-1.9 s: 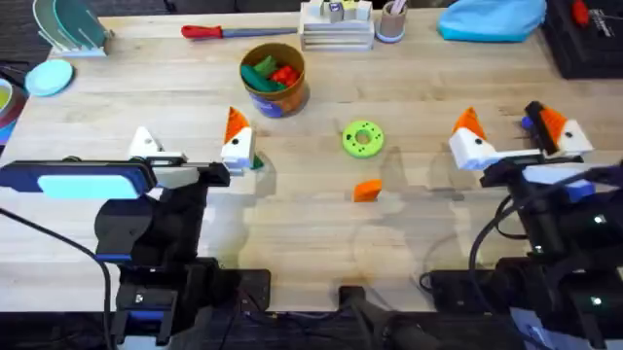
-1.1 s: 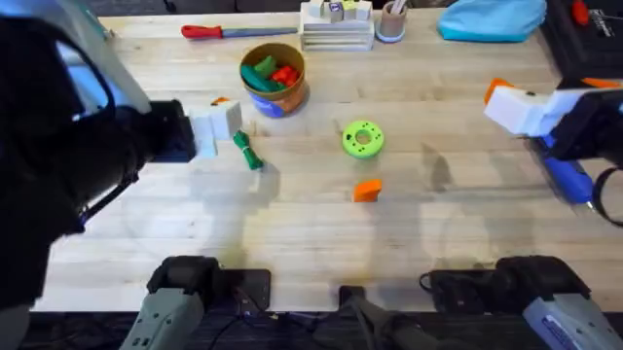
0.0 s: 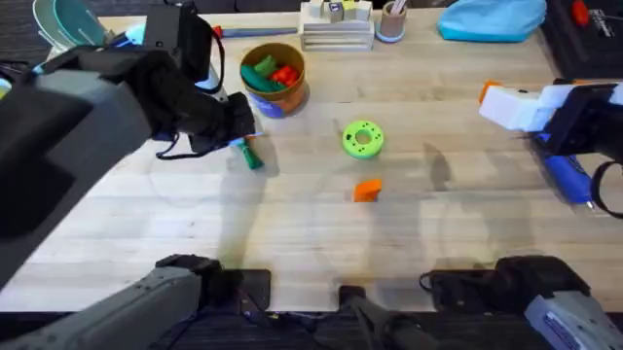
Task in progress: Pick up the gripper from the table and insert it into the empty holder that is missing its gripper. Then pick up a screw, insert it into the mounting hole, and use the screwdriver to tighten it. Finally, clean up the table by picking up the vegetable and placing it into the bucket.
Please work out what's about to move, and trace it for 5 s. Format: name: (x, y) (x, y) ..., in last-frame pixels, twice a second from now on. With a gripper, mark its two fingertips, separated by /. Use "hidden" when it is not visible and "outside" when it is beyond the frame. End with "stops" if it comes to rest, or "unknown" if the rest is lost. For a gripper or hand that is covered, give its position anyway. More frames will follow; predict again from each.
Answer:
left gripper: (167, 105)/(237, 109) (200, 115)/(313, 114) (200, 102)/(313, 100) (213, 110)/(318, 132) (226, 118)/(322, 163) (253, 123)/(336, 173) (261, 127)/(339, 177) stops
right gripper: (486, 83)/(558, 81) (486, 83)/(558, 81) (486, 83)/(558, 81) (486, 83)/(558, 81) (486, 83)/(558, 81) (486, 83)/(558, 81) (486, 83)/(558, 81) (486, 83)/(558, 81) (479, 88)/(550, 87) (434, 129)/(495, 118) (379, 181)/(421, 157)

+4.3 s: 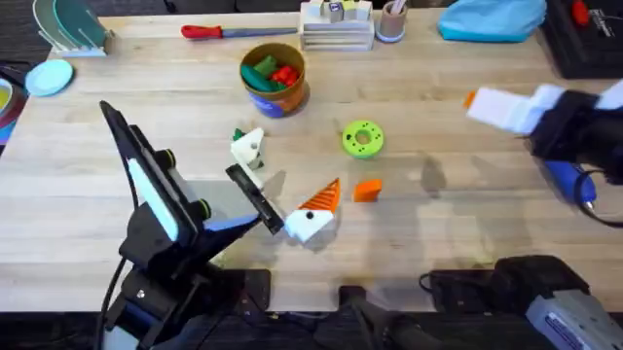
orange ribbed gripper finger: (367, 191) (367, 191) (367, 191) (367, 191) (366, 188) (350, 155) (307, 123) (283, 129) (285, 133) (285, 138) (281, 140)
right gripper: (468, 96)/(538, 95) (382, 178)/(430, 153) (374, 185)/(408, 163) (366, 192)/(386, 174) (361, 194)/(369, 181) (348, 154)/(356, 151) (311, 112)/(317, 122) (293, 114)/(299, 126) (297, 118)/(302, 130) (296, 123)/(302, 135) (291, 125)/(298, 137)

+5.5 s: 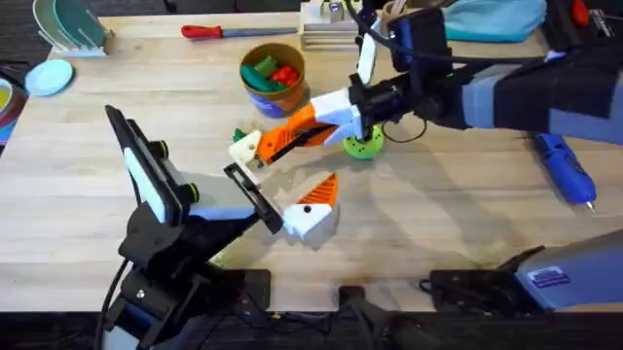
orange ribbed gripper finger: (277, 143) (263, 140) (257, 139) (257, 139) (257, 139) (257, 139) (265, 143) (272, 147) stops
left gripper: (259, 130)/(337, 172) (250, 127)/(330, 164) (243, 127)/(324, 156) (243, 127)/(324, 156) (243, 127)/(324, 156) (243, 127)/(324, 156) (267, 132)/(331, 164) (290, 136)/(337, 173) (300, 138)/(340, 177) stops
right gripper: (286, 126)/(293, 140) (263, 125)/(272, 141) (252, 125)/(262, 142) (252, 125)/(262, 142) (252, 125)/(262, 142) (251, 126)/(262, 142) (251, 130)/(267, 148) (250, 133)/(272, 153) (285, 109)/(309, 129) (343, 66)/(369, 84) (366, 101)/(398, 102)

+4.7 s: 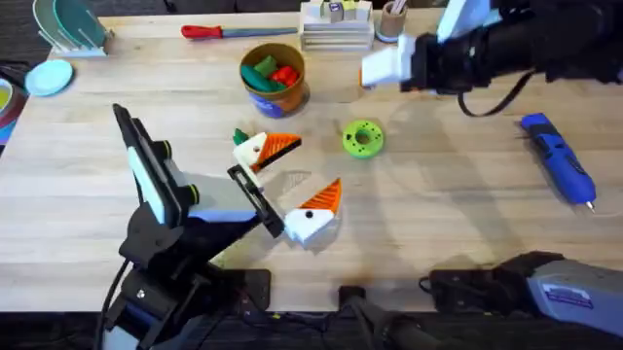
orange ribbed gripper finger: (276, 149) (276, 149) (276, 149) (276, 149) (276, 149) (276, 149) (278, 152) (282, 159) (285, 164) stops
left gripper: (301, 139)/(341, 178) (301, 139)/(341, 178) (301, 139)/(341, 178) (301, 139)/(341, 178) (301, 139)/(341, 178) (301, 139)/(341, 178) (304, 142)/(343, 183) (313, 148)/(348, 195) (319, 154)/(351, 204) stops
right gripper: (361, 83)/(400, 88) (370, 114)/(397, 112) (351, 144)/(370, 140) (348, 146)/(363, 142) (351, 145)/(357, 142) (350, 129)/(355, 126) (333, 124)/(338, 122) (296, 144)/(301, 141) (266, 160)/(270, 157) stops

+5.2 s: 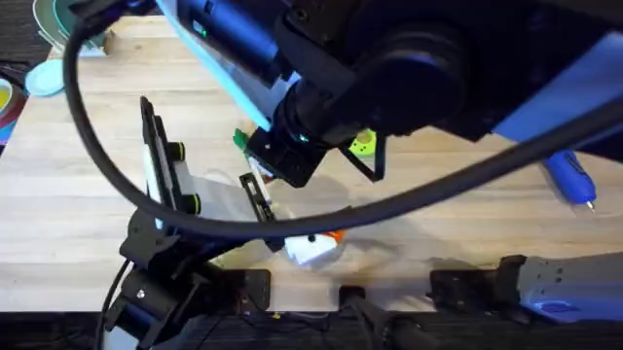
orange ribbed gripper finger: (285, 164) (285, 164) hidden (290, 161) (284, 157) (277, 152) (271, 147) (278, 152) (285, 157) (290, 160) (291, 160)
small black screw: hidden hidden hidden hidden hidden hidden (249, 155) (256, 158) (263, 162) (268, 165) (269, 165)
left gripper: (319, 154)/(351, 204) (319, 154)/(351, 204) (319, 153)/(350, 203) (320, 154)/(351, 205) (308, 147)/(331, 181) (296, 140)/(310, 157) (284, 133)/(289, 133) (293, 139)/(298, 139) (302, 144)/(307, 145) (308, 148)/(313, 149) (310, 149)/(314, 151)
right gripper: (265, 163)/(270, 160) (265, 163)/(270, 160) (262, 164)/(271, 159) (255, 165)/(284, 152) (285, 140)/(318, 117) (314, 115)/(352, 82) (344, 89)/(386, 47) (417, 92)/(467, 62) (490, 95)/(549, 78) (531, 112)/(592, 101) (524, 148)/(574, 136)

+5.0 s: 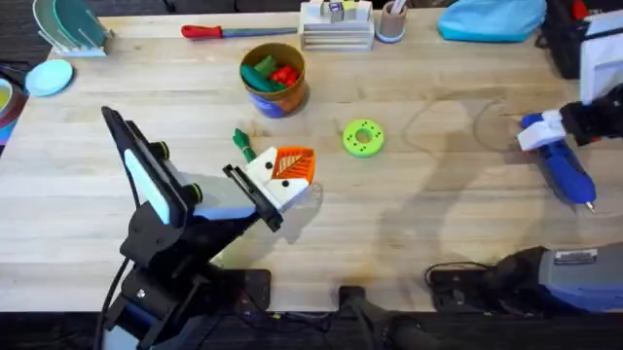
blue electric screwdriver: (561, 160) (561, 160) (572, 122) (538, 90) (435, 66) (339, 50) (269, 64) (240, 70) (238, 71) stops
right gripper: (524, 148)/(574, 136) (523, 153)/(559, 138) (551, 107)/(583, 98) (526, 67)/(554, 60) (423, 34)/(444, 27) (324, 14)/(341, 2) (241, 44)/(263, 12) (206, 55)/(230, 17) (204, 58)/(227, 21) (204, 64)/(226, 29) (204, 64)/(226, 29)

